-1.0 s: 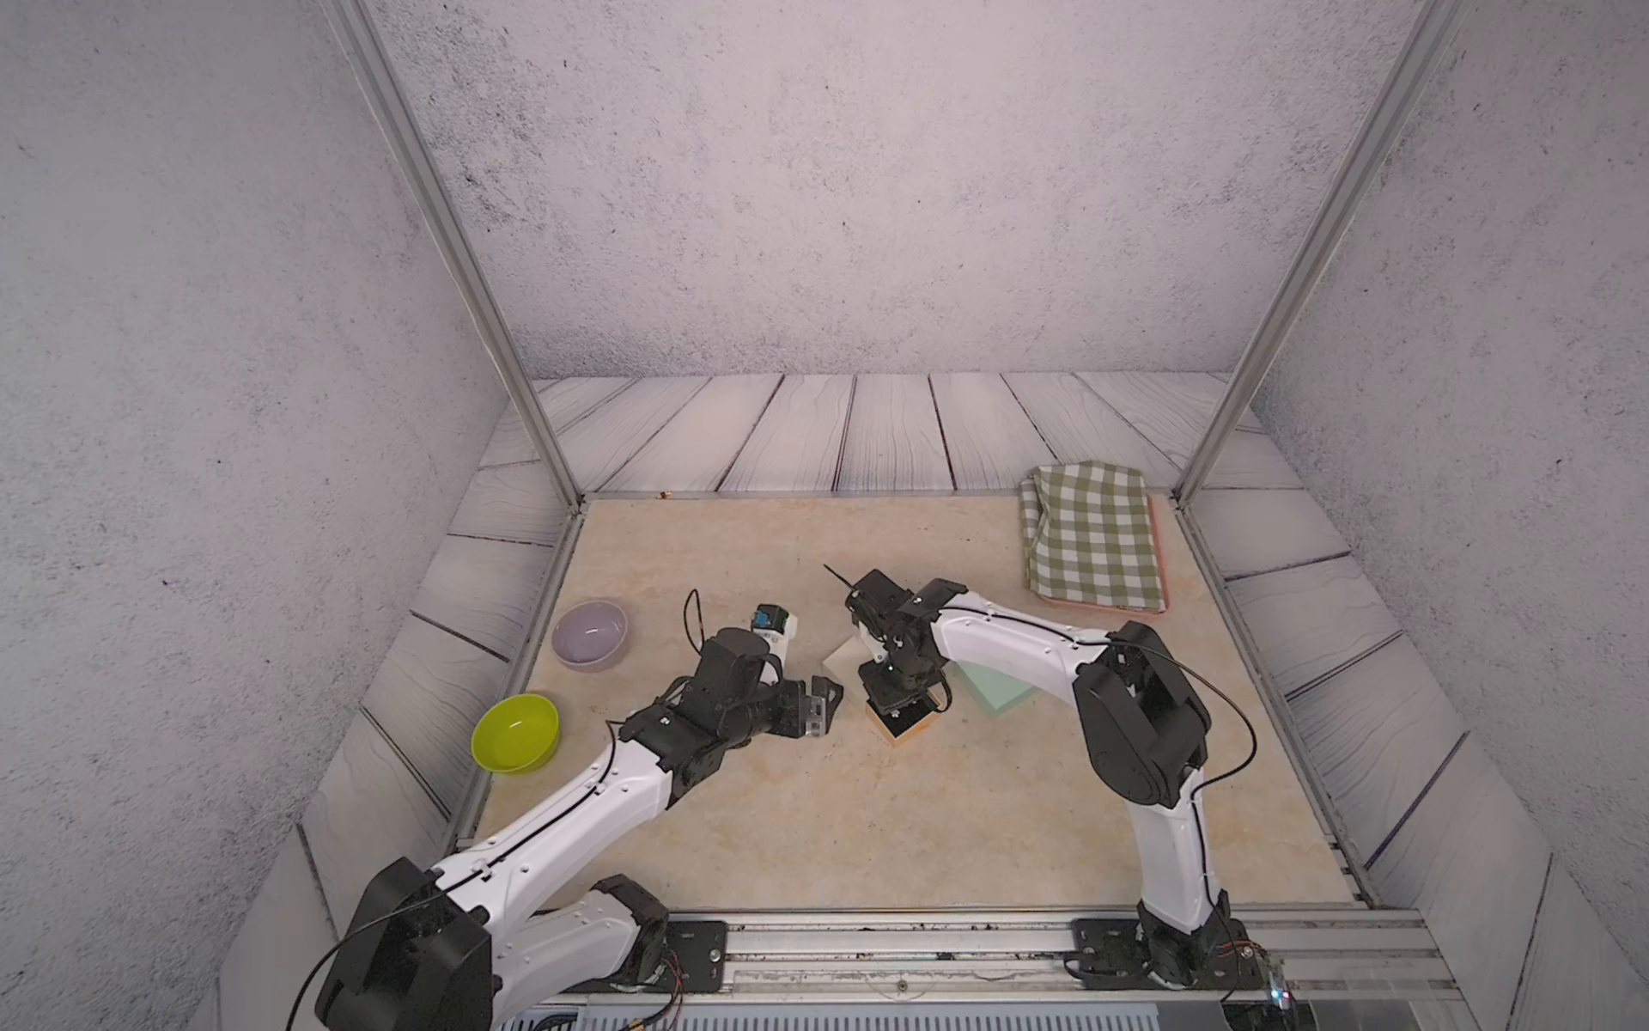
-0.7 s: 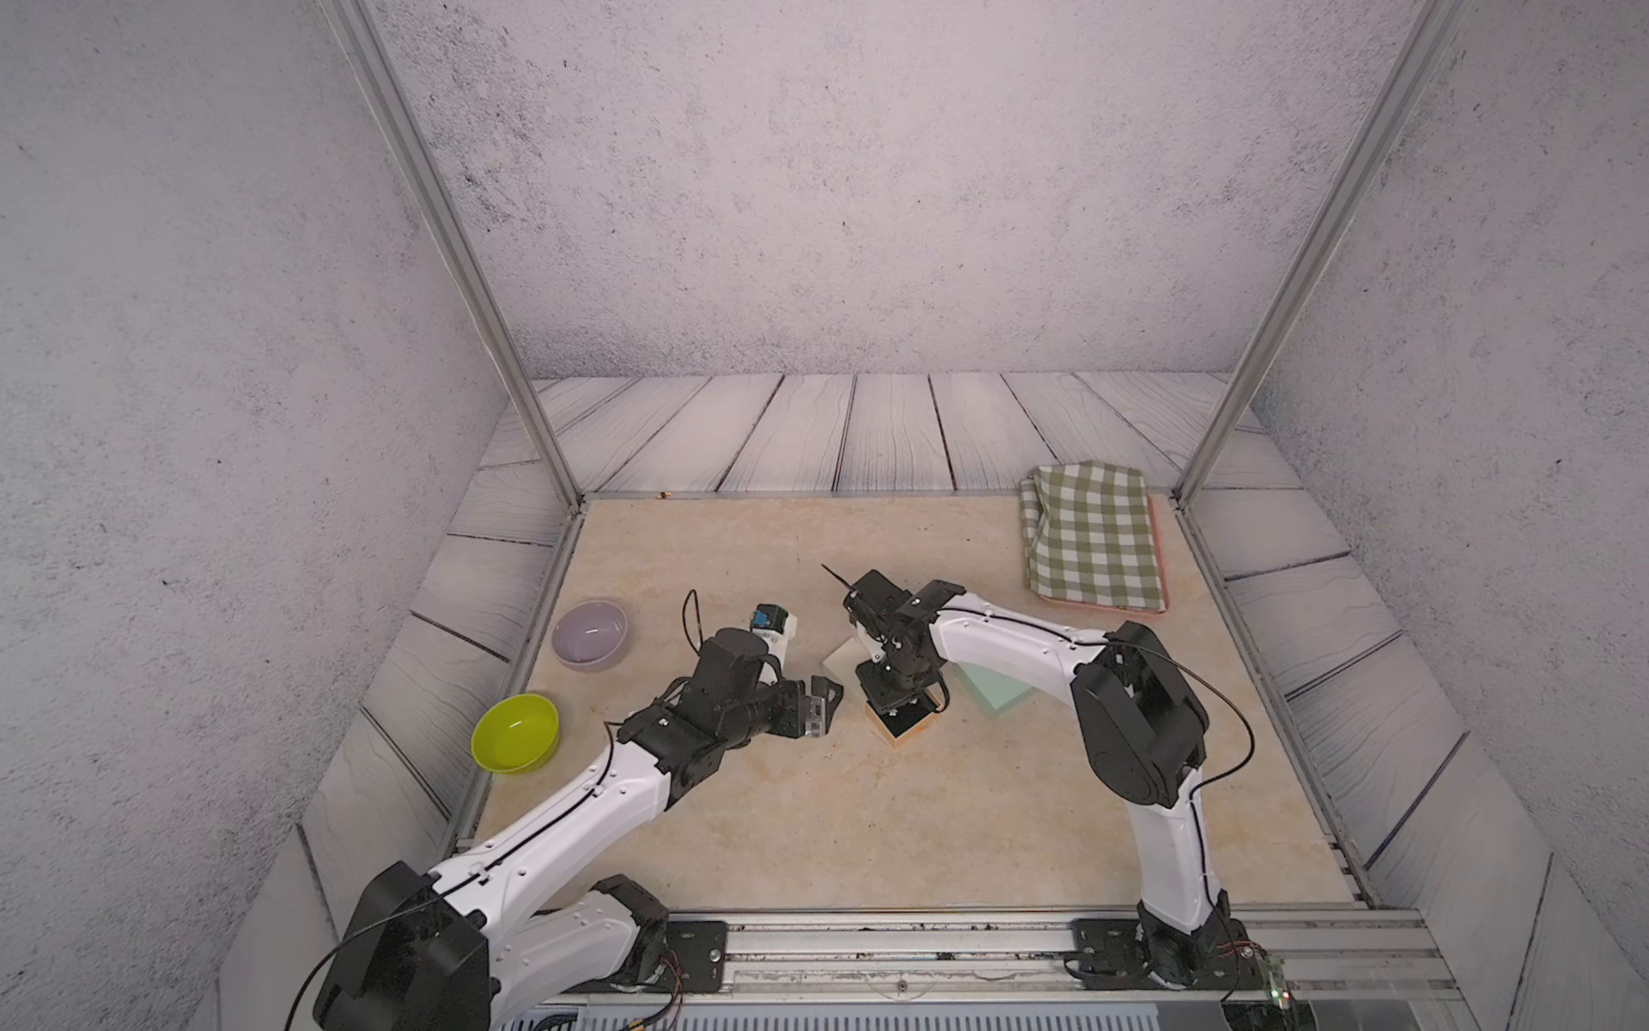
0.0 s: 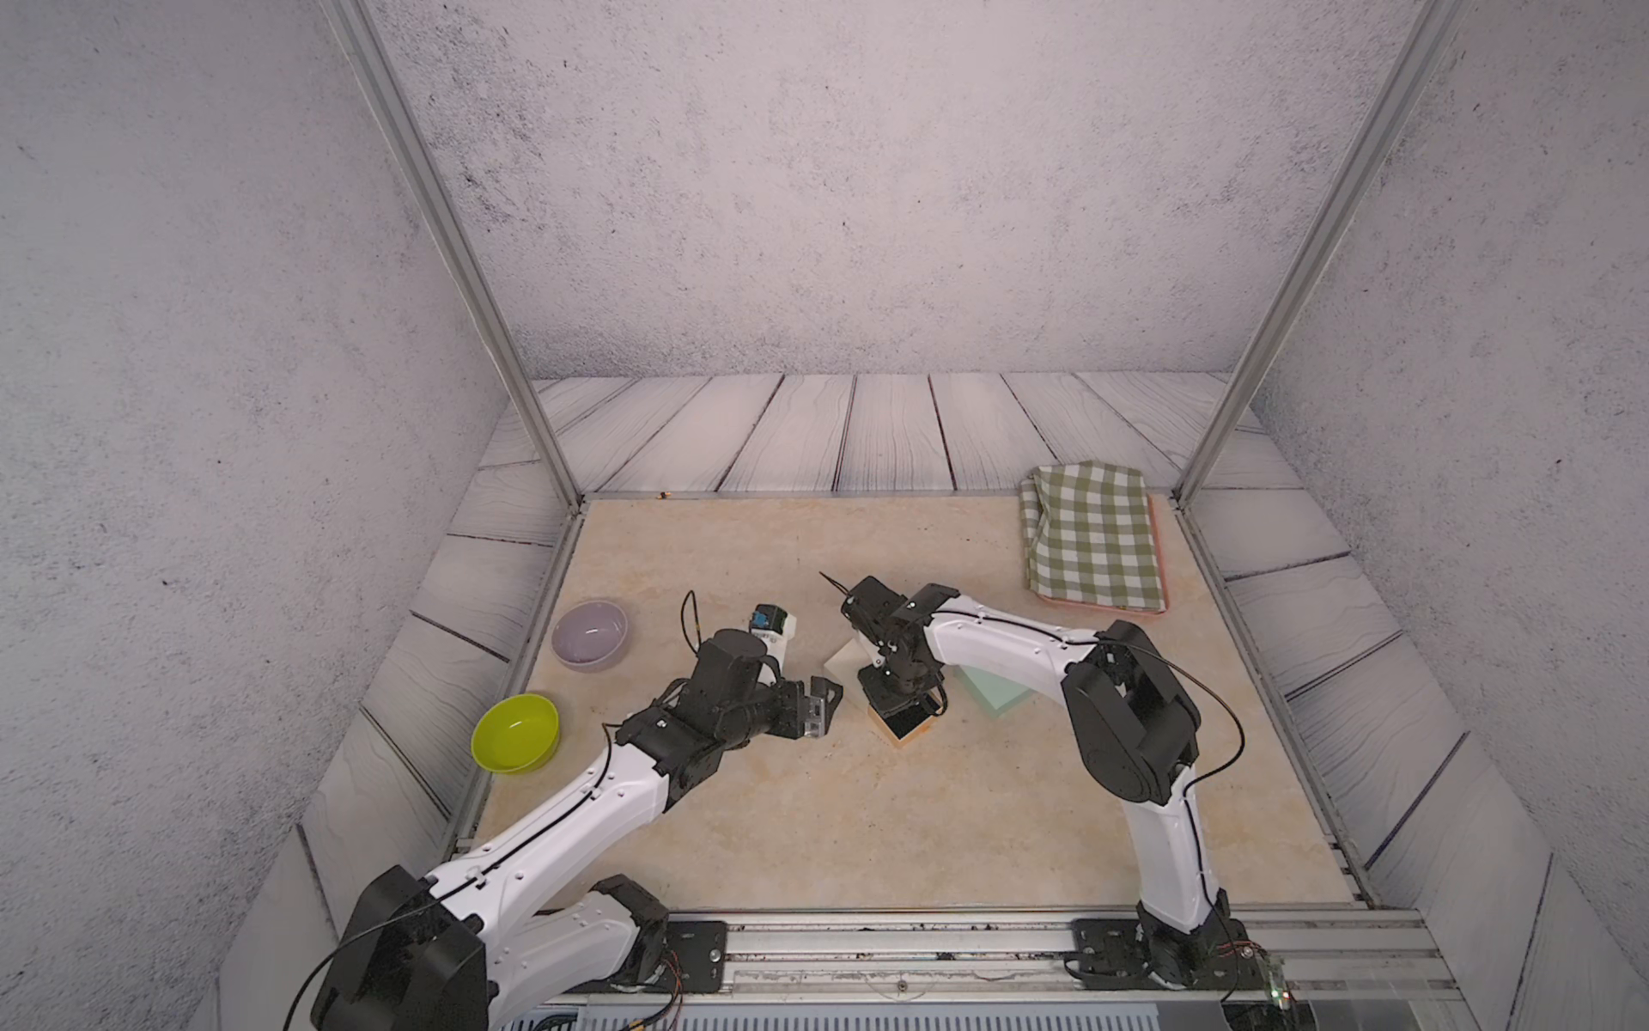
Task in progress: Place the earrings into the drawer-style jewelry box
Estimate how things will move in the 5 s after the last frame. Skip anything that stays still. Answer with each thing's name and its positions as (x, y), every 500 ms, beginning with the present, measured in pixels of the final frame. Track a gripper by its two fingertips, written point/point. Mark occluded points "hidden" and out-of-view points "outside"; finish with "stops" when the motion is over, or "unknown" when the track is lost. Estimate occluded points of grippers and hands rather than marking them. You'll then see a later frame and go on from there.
black-lined jewelry box drawer: (902, 714) (907, 714) (907, 712) (908, 708) (909, 704) (907, 703) (907, 701) (879, 688) hidden hidden hidden
robot's left gripper: (783, 683)/(839, 691) (784, 682)/(840, 690) (784, 681)/(840, 690) (817, 633)/(867, 640) (846, 659)/(886, 663) (849, 657)/(888, 660) (851, 661)/(889, 663) (849, 665)/(887, 665) (845, 677)/(883, 674) (760, 615)/(819, 624) (672, 625)/(726, 639)
robot's right gripper: (889, 703)/(893, 702) (885, 707)/(901, 699) (884, 699)/(903, 690) (919, 733)/(957, 715) (900, 730)/(934, 720) (908, 719)/(943, 708) (901, 738)/(936, 729) (877, 716)/(909, 709) (866, 706)/(897, 701) (942, 625)/(999, 609) (1079, 628)/(1148, 627)

